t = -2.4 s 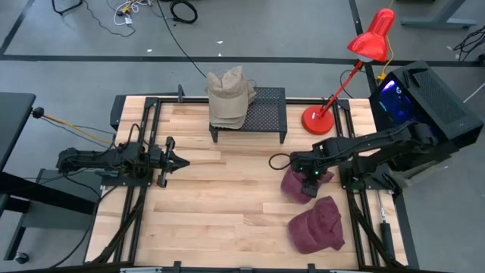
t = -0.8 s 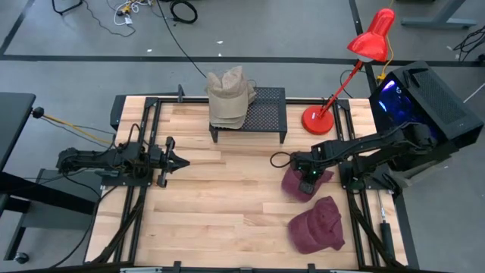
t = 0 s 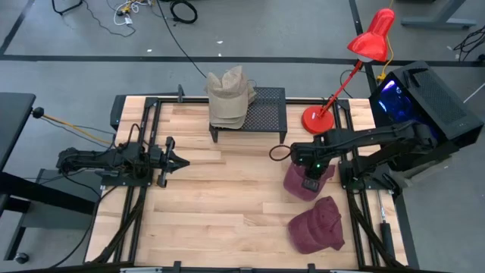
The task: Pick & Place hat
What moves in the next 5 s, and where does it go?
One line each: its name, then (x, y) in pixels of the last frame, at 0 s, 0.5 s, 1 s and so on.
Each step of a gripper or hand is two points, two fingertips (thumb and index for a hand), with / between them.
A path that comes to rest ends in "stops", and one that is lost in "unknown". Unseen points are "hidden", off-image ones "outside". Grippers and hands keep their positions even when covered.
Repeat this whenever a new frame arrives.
maroon baseball cap: (307, 178) (303, 164) (298, 139) (296, 127) (292, 116) (289, 106) (279, 102) (274, 103) (272, 105) stops
robot's right gripper: (309, 179)/(309, 179) (306, 169)/(306, 169) (302, 147)/(302, 147) (302, 131)/(302, 131) (305, 118)/(305, 118) (298, 114)/(298, 114) (286, 110)/(286, 110) (279, 109)/(279, 109) (277, 111)/(277, 111) (273, 115)/(273, 110) (275, 114)/(276, 103)

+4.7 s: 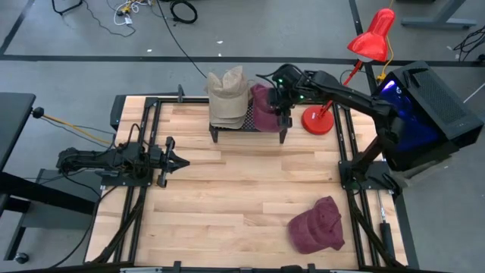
robot's right gripper: (272, 114)/(272, 107) (277, 119)/(277, 108) (286, 157)/(284, 146) (306, 187)/(301, 176) (324, 208)/(319, 198) (326, 226)/(320, 216) (334, 223)/(327, 213) (335, 232)/(328, 222) (332, 231)/(325, 221) (330, 229)/(326, 223) (329, 227)/(329, 227)

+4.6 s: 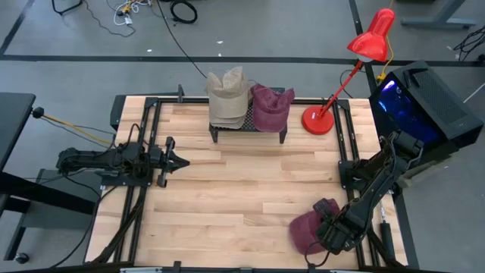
maroon baseball cap: (318, 228) (319, 230) (321, 227) (314, 207) (300, 179) (287, 148) (284, 113) (279, 101) (277, 95) stops
human hand: outside outside outside outside outside outside outside outside (332, 271)/(334, 262) (322, 268)/(323, 259) (310, 264)/(308, 254)
robot's right gripper: (330, 229)/(327, 224) (330, 228)/(330, 228) (331, 224)/(331, 224) (324, 204)/(324, 204) (306, 179)/(306, 179) (297, 142)/(297, 142) (293, 106)/(293, 106) (286, 92)/(286, 92) (282, 84)/(282, 84) (276, 85)/(276, 85) (278, 82)/(277, 81)

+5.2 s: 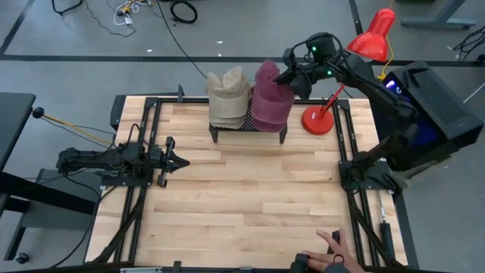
human hand: (305, 262)/(302, 253) (302, 255)/(300, 245) (305, 252)/(302, 240) (306, 249)/(306, 232) (306, 247)/(311, 224) (305, 246)/(313, 221) (304, 249)/(309, 232) (303, 256)/(305, 249) outside outside outside
robot's right gripper: (275, 83)/(275, 83) (273, 86)/(273, 86) (275, 86)/(274, 85) (277, 84)/(276, 82) (277, 84)/(275, 81) (277, 84)/(275, 79) (274, 81)/(271, 74) (270, 88)/(268, 80) (254, 119)/(252, 111) (257, 144)/(257, 140) (276, 157)/(276, 157)

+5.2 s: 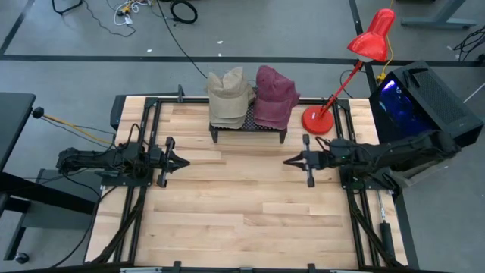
robot's right gripper: (283, 163)/(283, 163) (295, 166)/(295, 166) (300, 167)/(300, 167) (301, 162)/(301, 162) (305, 159)/(305, 159) stops

